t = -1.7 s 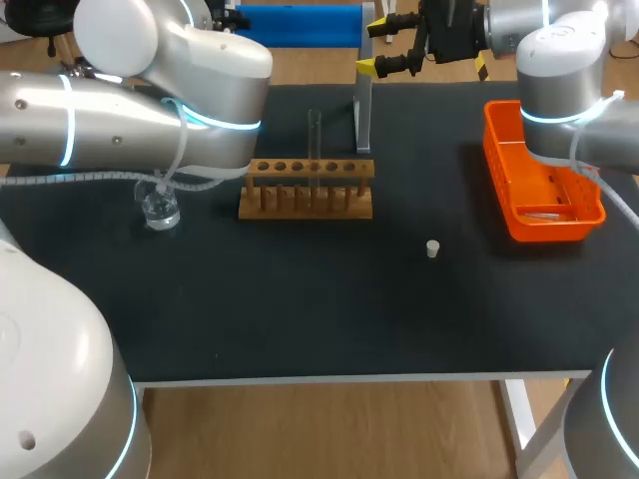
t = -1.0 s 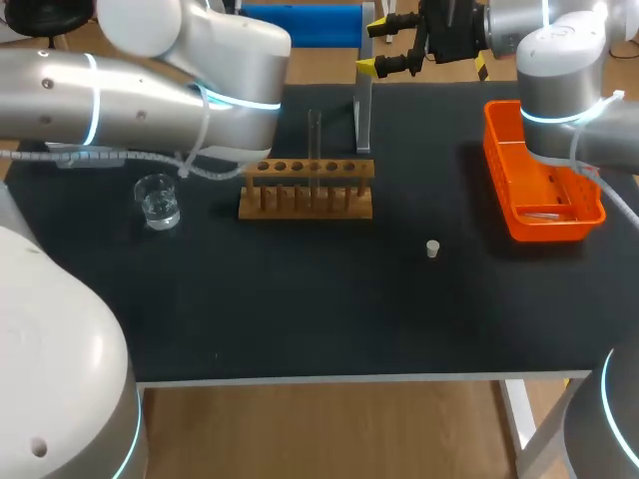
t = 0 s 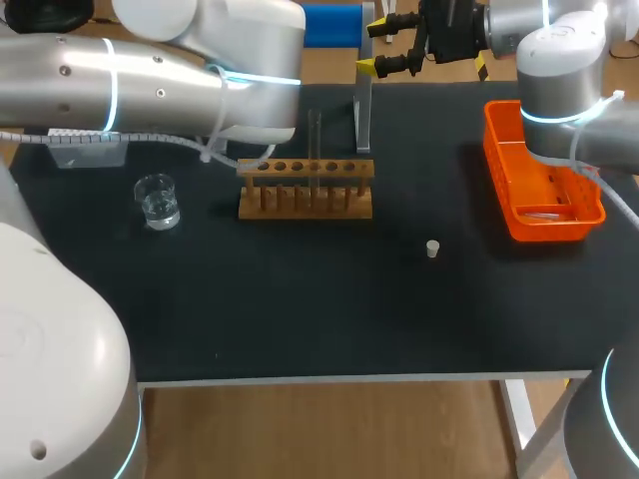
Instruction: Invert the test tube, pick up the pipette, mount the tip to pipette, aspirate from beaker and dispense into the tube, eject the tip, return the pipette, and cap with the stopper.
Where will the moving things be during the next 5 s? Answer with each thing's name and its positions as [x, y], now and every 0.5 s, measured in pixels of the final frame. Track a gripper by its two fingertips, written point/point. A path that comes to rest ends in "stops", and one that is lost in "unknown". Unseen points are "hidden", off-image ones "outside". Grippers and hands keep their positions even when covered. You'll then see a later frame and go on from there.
robot's left gripper: [220, 23]/[256, 26] [221, 10]/[267, 17] [235, 28]/[273, 49] [251, 41]/[273, 76] [272, 54]/[281, 90] [293, 81]/[299, 114] [308, 101]/[313, 136] [322, 110]/[328, 143] [328, 118]/[338, 150] [324, 123]/[335, 155] [327, 123]/[337, 155]

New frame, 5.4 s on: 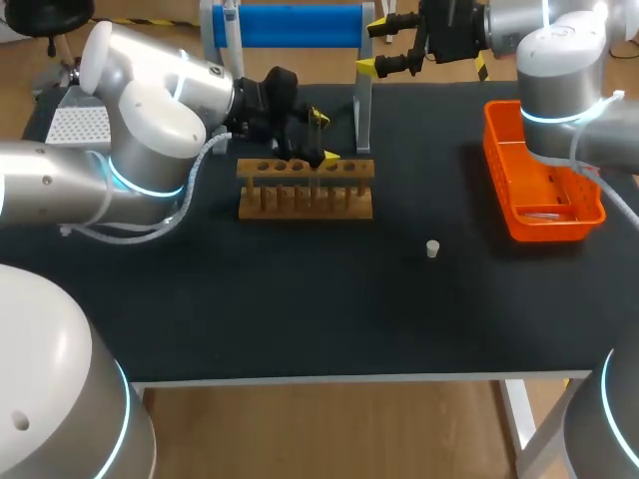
robot's right gripper: [354, 65]/[363, 34] [354, 65]/[363, 34] [355, 68]/[363, 37] [419, 129]/[426, 95] [478, 197]/[487, 159] [484, 240]/[499, 204] [468, 259]/[485, 224] [450, 260]/[469, 226] [441, 260]/[459, 228] [434, 262]/[452, 232] [428, 260]/[443, 236]

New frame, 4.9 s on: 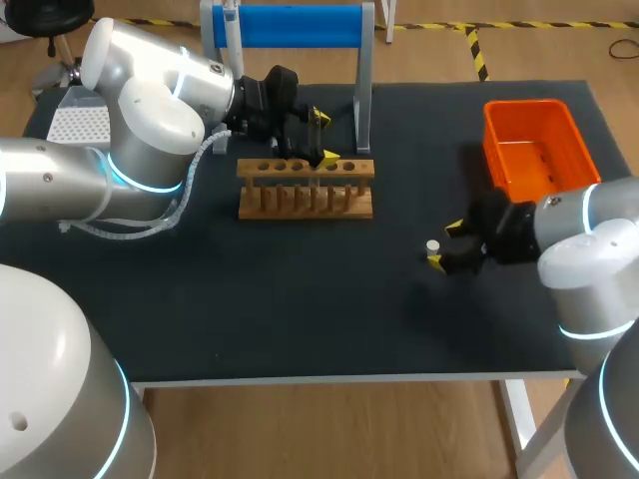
small white stopper: [432, 249] [432, 249] [432, 249] [432, 249] [432, 249] [432, 249] [432, 249] [431, 240] [431, 200] [427, 160] [410, 121]
robot's right gripper: [429, 261]/[444, 235] [426, 258]/[438, 238] [423, 256]/[433, 240] [422, 257]/[432, 242] [422, 257]/[432, 243] [423, 256]/[432, 243] [423, 256]/[431, 244] [425, 252]/[429, 246] [424, 230]/[428, 224] [422, 158]/[425, 150] [404, 123]/[405, 114]

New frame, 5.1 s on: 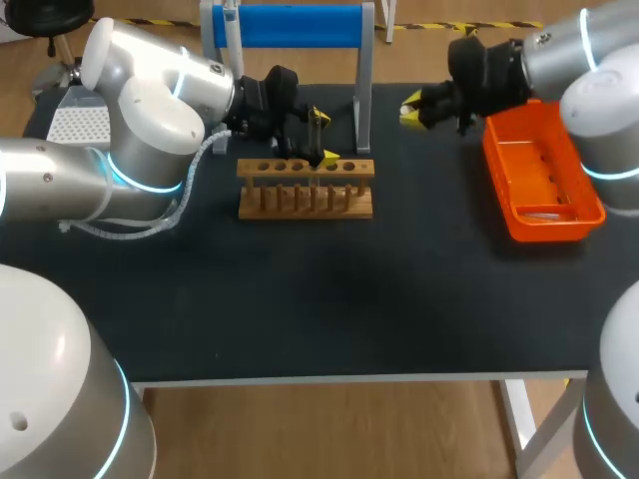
small white stopper: [406, 114] [383, 100] [358, 91] [343, 92] [334, 95] [326, 99] [320, 103] [317, 108] [316, 111] [316, 111] [315, 103]
robot's right gripper: [400, 119]/[401, 111] [378, 105]/[377, 97] [352, 97]/[351, 89] [338, 99]/[337, 92] [330, 102]/[328, 95] [321, 107]/[320, 99] [316, 111]/[315, 104] [312, 115]/[311, 108] [312, 117]/[311, 110] [313, 119]/[312, 112] [311, 110]/[310, 103]

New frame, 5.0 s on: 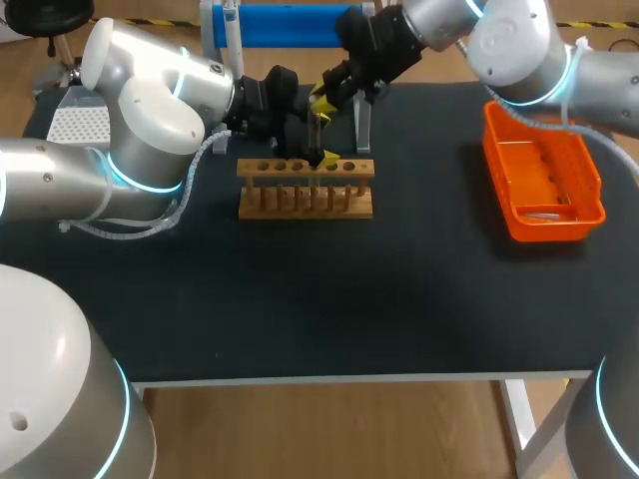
robot's right gripper: [311, 110]/[310, 103] [311, 112]/[310, 105] [312, 115]/[310, 108] [310, 113]/[309, 106] [309, 111]/[308, 104] [308, 112]/[307, 105] [310, 118]/[309, 111] [315, 125]/[312, 105] [345, 123]/[341, 84] [346, 101]/[345, 90] [328, 96]/[328, 96]

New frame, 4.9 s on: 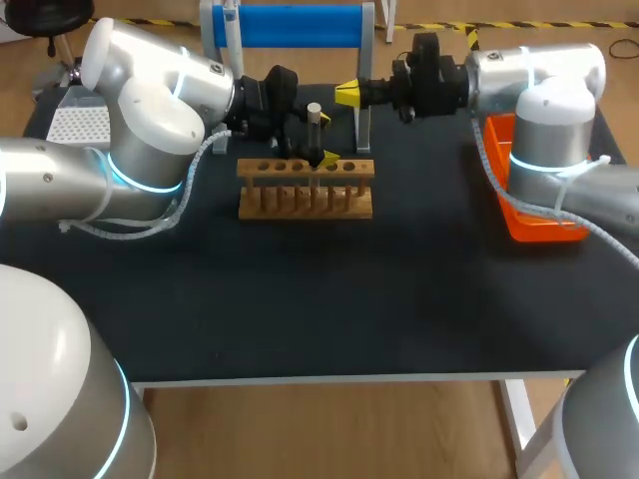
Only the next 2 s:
robot's right gripper: [332, 95]/[332, 95] [315, 99]/[315, 98] [306, 102]/[306, 102] [306, 107]/[306, 107] [312, 92]/[312, 89]

